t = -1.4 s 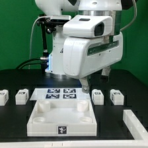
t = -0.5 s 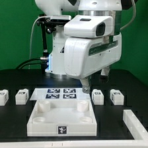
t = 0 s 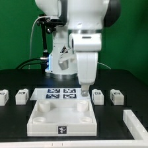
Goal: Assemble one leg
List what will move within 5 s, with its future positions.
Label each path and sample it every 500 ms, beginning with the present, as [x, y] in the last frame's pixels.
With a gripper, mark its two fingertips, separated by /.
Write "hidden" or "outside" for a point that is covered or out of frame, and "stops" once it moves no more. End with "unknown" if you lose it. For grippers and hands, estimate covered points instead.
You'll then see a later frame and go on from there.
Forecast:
white square tabletop: [62, 117] [62, 117] [62, 117] [65, 117] [69, 120] [78, 125] [98, 129] [101, 129] stops
gripper: [87, 94]/[85, 86] [67, 108]/[65, 100] [60, 109]/[59, 103] [59, 106]/[59, 106] [59, 106]/[59, 106] [68, 112]/[68, 111] [88, 116]/[87, 115] [89, 116]/[89, 115] [90, 121]/[88, 111] [90, 122]/[88, 110] [95, 107]/[96, 97]

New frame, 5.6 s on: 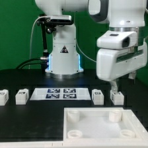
white table leg with tags: [117, 97] [117, 97] [117, 97] [117, 97] [117, 97] [117, 97] [119, 97] [118, 94] [117, 90] [106, 73] [106, 68]
gripper: [119, 91]/[130, 85] [118, 92]/[137, 88] [115, 92]/[136, 89] [111, 91]/[131, 90] [112, 91]/[132, 91] [113, 96]/[132, 96] [115, 97]/[128, 97] [117, 97]/[126, 97] [116, 95]/[125, 94] [99, 66]/[110, 65] [101, 67]/[112, 66]

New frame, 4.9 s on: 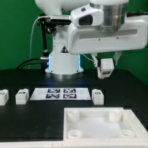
white table leg with tags: [106, 68] [107, 65] [109, 77] [115, 94] [123, 107] [131, 114] [130, 118] [129, 120] stops
gripper: [100, 66]/[111, 65] [100, 58]/[113, 57] [98, 62]/[111, 61] [108, 86]/[121, 84] [115, 103]/[129, 101] [124, 107]/[138, 105] [123, 108]/[136, 107] [121, 113]/[134, 111] [114, 114]/[141, 110] [113, 114]/[142, 110] [105, 104]/[135, 101]

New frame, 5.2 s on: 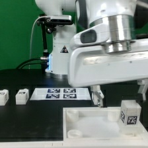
gripper: [107, 107]/[137, 102] [115, 105]/[145, 99] [115, 117]/[145, 111] [123, 115]/[138, 113] [124, 111]/[138, 114] [128, 111]/[135, 116] [124, 107]/[146, 115] [117, 109]/outside [117, 112]/[146, 108] [124, 111]/[138, 110] [122, 110]/[134, 113]

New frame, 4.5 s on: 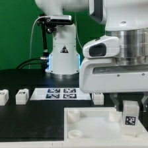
gripper: [124, 111]/[138, 110] [122, 110]/[134, 113] [129, 108]/[135, 114] [120, 110]/[145, 117] [113, 113]/[145, 113] [115, 113]/[139, 111] [121, 111]/[134, 113] [127, 110]/[133, 116] [123, 109]/[141, 119] [113, 112]/[144, 116] [109, 115]/[140, 111]

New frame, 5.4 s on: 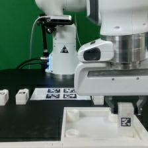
white table leg with tags: [126, 121] [127, 122] [129, 122] [129, 122] [129, 122] [129, 122] [129, 122] [128, 122] [129, 123] [127, 122] [126, 122]
gripper: [116, 113]/[136, 113] [121, 112]/[134, 115] [127, 111]/[131, 117] [129, 109]/[131, 119] [126, 109]/[142, 120] [117, 111]/[146, 116] [115, 114]/[142, 114] [123, 112]/[136, 115] [128, 112]/[132, 118] [131, 111]/[130, 118] [134, 106]/[133, 120]

